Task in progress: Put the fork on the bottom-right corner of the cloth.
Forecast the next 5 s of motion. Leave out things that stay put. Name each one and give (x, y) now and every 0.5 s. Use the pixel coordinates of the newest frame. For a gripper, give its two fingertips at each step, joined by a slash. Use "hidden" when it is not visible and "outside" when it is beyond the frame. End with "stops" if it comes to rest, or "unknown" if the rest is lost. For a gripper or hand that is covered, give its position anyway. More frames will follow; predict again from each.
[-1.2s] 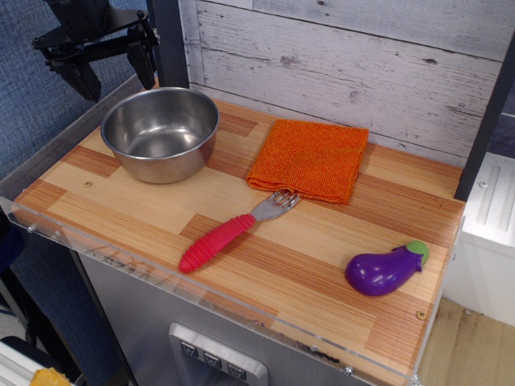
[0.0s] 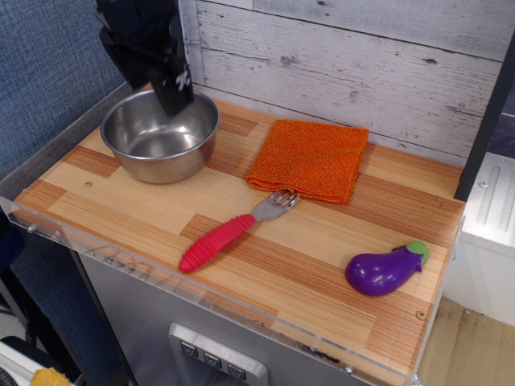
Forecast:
fork with red handle: (237, 229) (237, 229) (237, 229) (237, 226) (235, 222) (228, 215) (218, 189) (218, 125) (247, 75) (289, 123) (319, 158)
black robot gripper: (137, 88)/(175, 114) (154, 156)/(183, 188) (171, 224)/(192, 262) (182, 244)/(199, 272) (184, 248)/(196, 265) (177, 240)/(186, 250) (161, 207)/(171, 215) (157, 142)/(166, 150) (187, 90)/(196, 99) (234, 134)/(244, 143) (268, 169)/(279, 177)

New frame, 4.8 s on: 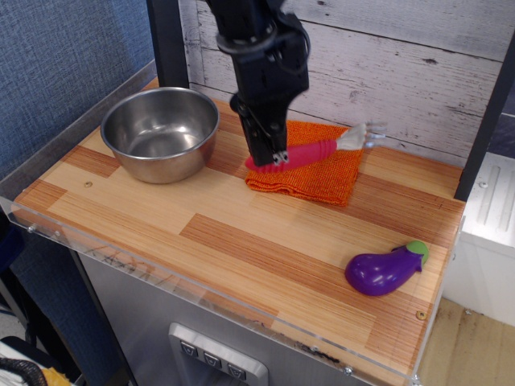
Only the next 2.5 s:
fork with red handle: (314, 151) (326, 167) (337, 183) (341, 190) stops
black robot gripper: (262, 161)/(273, 169) (277, 180)/(288, 189) (292, 200)/(303, 208) (286, 187)/(303, 203) (267, 153)/(292, 180) (252, 125)/(284, 162)

